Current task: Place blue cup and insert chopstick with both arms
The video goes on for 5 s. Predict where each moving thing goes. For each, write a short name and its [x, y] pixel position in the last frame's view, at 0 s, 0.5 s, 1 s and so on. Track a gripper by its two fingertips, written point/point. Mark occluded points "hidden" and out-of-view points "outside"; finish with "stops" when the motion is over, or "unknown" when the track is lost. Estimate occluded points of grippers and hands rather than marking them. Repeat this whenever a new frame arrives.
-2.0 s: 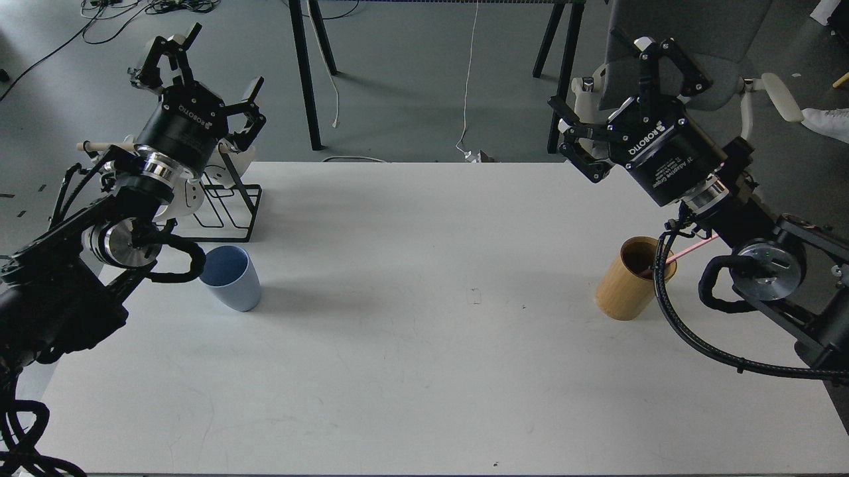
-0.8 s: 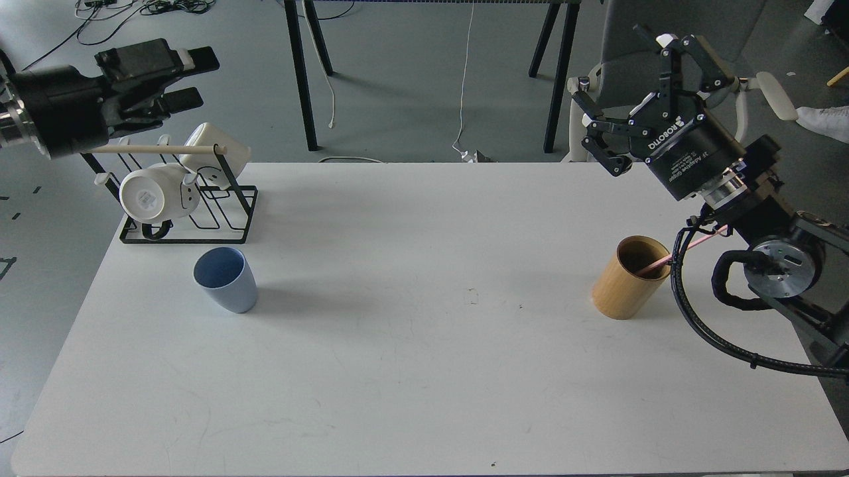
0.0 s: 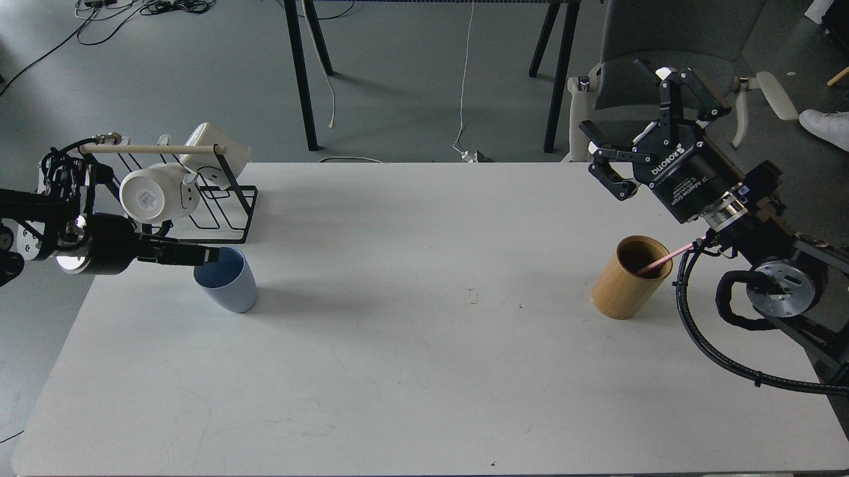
blue cup: [227, 280] [227, 280] [227, 280] [231, 280] [258, 265] [360, 216] [436, 245] [432, 255] [428, 269] [430, 276] [439, 281]
robot's left gripper: [213, 255]/[171, 247] [212, 268]/[176, 263] [205, 267]/[182, 262] [214, 266]/[210, 265] [217, 260]/[215, 260] [348, 190]/[346, 188] [425, 223]/[423, 220] [421, 232]/[419, 229] [418, 248]/[413, 243] [430, 257]/[411, 237] [472, 264]/[440, 235]
robot's right gripper: [635, 61]/[584, 119] [638, 63]/[586, 121] [638, 73]/[587, 129] [639, 79]/[589, 135] [640, 81]/[590, 137] [752, 19]/[683, 73] outside/[701, 52] [773, 5]/[700, 59] stops

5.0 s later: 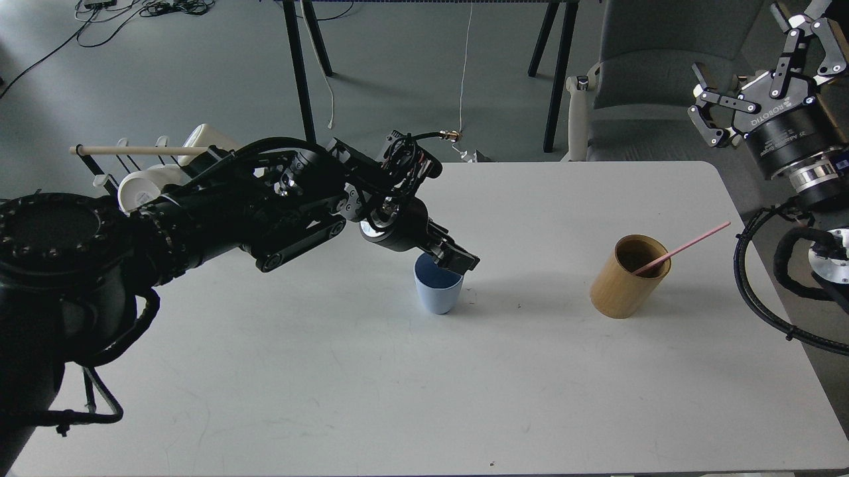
pink chopstick: [671, 256] [671, 256] [671, 256] [671, 256] [671, 256] [671, 256] [667, 253] [676, 244] [728, 169] [623, 176] [517, 184]
robot's left gripper: [472, 266]/[440, 237] [461, 229]/[427, 205] [385, 44]/[370, 81] outside/[287, 30] outside/[293, 45] outside/[292, 58] [248, 3]/[290, 61] [249, 9]/[290, 66] [246, 24]/[285, 79] [237, 62]/[273, 113] [235, 82]/[269, 131]
robot's right gripper: [770, 6]/[698, 60] outside/[706, 48] outside/[825, 20] [774, 136]/[790, 162] [712, 226]/[726, 244] [686, 230]/[696, 240] [680, 227]/[684, 230] [687, 224]/[687, 224] [778, 127]/[778, 127] [593, 36]/[593, 36] [461, 117]/[461, 117]

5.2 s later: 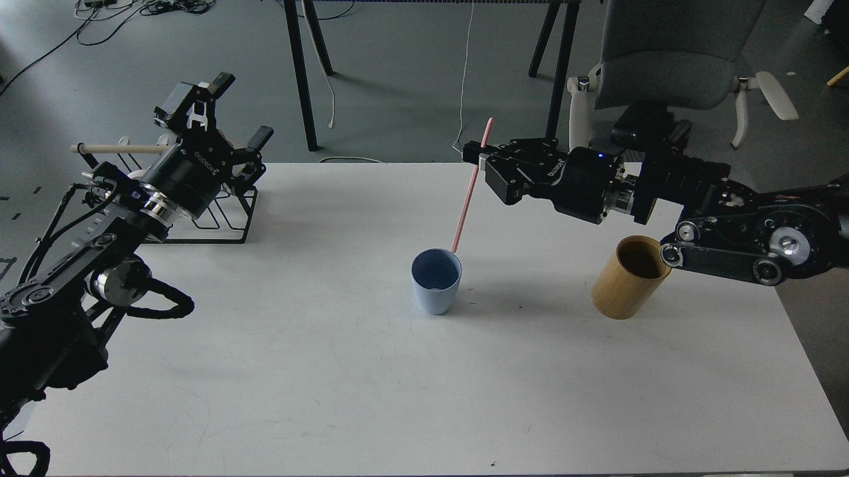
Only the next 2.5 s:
pink chopstick: [472, 187] [461, 215] [439, 234] [443, 248] [451, 249] [458, 249]
robot's left gripper: [237, 83]/[271, 132] [239, 85]/[273, 133] [237, 85]/[271, 134] [236, 85]/[270, 134] [243, 53]/[282, 104] [238, 25]/[283, 78]
robot's right gripper: [467, 152]/[467, 152] [451, 183]/[451, 183] [424, 214]/[452, 190] [423, 175]/[457, 159] outside/[584, 23] outside/[571, 61]

